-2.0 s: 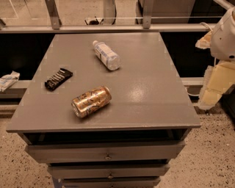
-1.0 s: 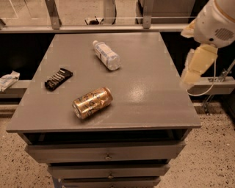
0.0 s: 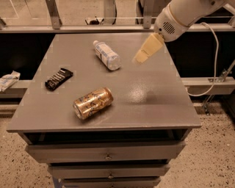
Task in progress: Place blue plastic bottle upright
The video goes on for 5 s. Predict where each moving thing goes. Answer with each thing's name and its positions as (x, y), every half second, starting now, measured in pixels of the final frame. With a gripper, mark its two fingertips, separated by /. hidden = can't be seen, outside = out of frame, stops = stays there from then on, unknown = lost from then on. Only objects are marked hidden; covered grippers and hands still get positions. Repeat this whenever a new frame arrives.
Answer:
robot gripper with yellow fingers: (135, 62)/(152, 29) (119, 57)/(142, 29) (114, 52)/(139, 28) (109, 50)/(137, 28) (98, 47)/(129, 30) (90, 46)/(125, 34) (87, 47)/(127, 41) (83, 49)/(123, 41) (81, 51)/(119, 40) (80, 54)/(117, 42) (80, 56)/(116, 42)

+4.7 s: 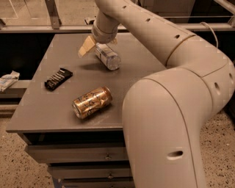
clear plastic bottle with blue and white label: (107, 55) (107, 55) (107, 55) (107, 55) (108, 53) (109, 47) (111, 40) (112, 35) (112, 32) (115, 31) (118, 31)
robot gripper with yellow fingers: (80, 55)/(116, 43) (80, 56)/(116, 42) (81, 57)/(116, 42) (90, 58)/(114, 47) (95, 56)/(112, 46) (97, 48)/(112, 40) (97, 39)/(111, 33) (97, 31)/(110, 26) (98, 27)/(111, 22) (102, 27)/(113, 22) (105, 28)/(115, 21)

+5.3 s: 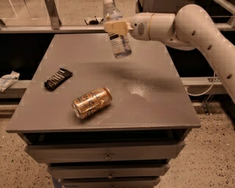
clear plastic bottle with blue and white label: (117, 31) (116, 34) (121, 37) (128, 40) (136, 46) (144, 53) (152, 58) (153, 59) (155, 60) (154, 62) (154, 64)
robot gripper with yellow fingers: (105, 27)/(115, 21) (105, 31)/(118, 24) (111, 35)/(124, 27) (118, 39)/(132, 30) (127, 46)/(140, 37) (135, 53)/(149, 43) (144, 58)/(157, 47) (144, 59)/(159, 48) (146, 61)/(160, 48) (145, 62)/(160, 50) (144, 66)/(161, 51)

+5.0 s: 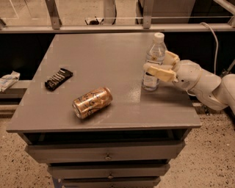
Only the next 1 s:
robot gripper with yellow fingers: (144, 66)/(161, 51) (147, 79)/(165, 48) (155, 85)/(170, 46)

